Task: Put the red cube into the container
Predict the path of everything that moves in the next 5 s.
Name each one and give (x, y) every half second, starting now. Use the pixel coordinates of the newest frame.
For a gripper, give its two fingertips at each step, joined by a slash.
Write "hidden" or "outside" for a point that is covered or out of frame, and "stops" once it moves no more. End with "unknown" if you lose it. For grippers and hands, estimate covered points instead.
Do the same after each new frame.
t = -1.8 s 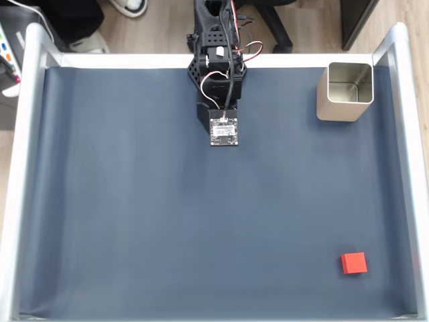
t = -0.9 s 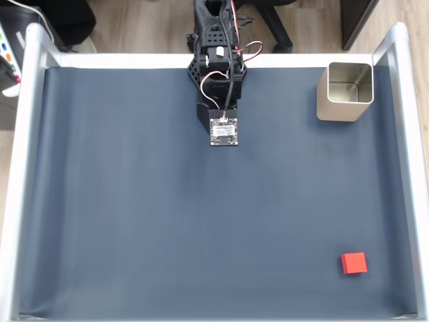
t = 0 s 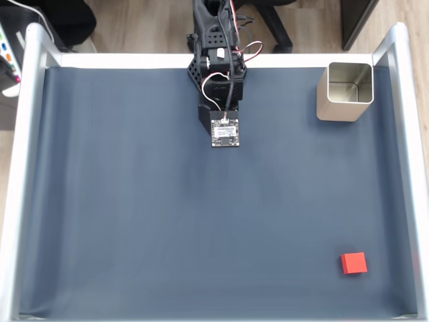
black robot gripper: (214, 140)/(221, 140) (225, 157)/(232, 158) (256, 174)/(263, 173) (295, 200)/(306, 195) (312, 225)/(338, 211) (307, 243)/(349, 223) (324, 256)/(361, 235) (336, 264)/(372, 243) (341, 271)/(375, 250) (348, 269)/(371, 254) (346, 262)/(369, 247)

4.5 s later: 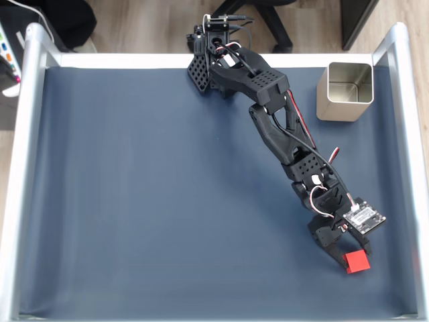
red cube: (356, 262) (356, 255) (357, 249) (350, 212) (356, 146) (360, 101) (354, 82) (350, 78) (354, 79) (353, 80) (347, 85)
black robot gripper: (348, 269)/(371, 254) (346, 262)/(369, 247) (345, 254)/(367, 241) (338, 215)/(359, 201) (347, 152)/(360, 134) (354, 108)/(362, 87) (350, 91)/(356, 70) (347, 87)/(352, 66) (350, 88)/(356, 67) stops

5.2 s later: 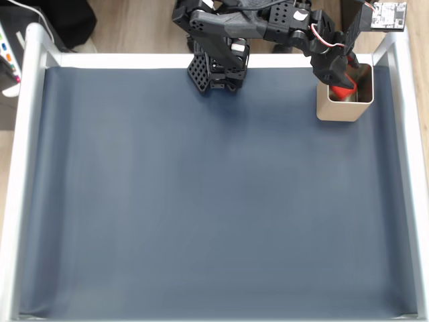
red cube: (343, 88) (339, 102) stops
black robot gripper: (353, 88)/(359, 67) (354, 93)/(359, 75) (354, 102)/(359, 89) (354, 111)/(359, 102) (317, 152)/(323, 147) (253, 182)/(260, 180) (223, 172)/(230, 173) (210, 155)/(217, 156) (209, 137)/(216, 138) stops

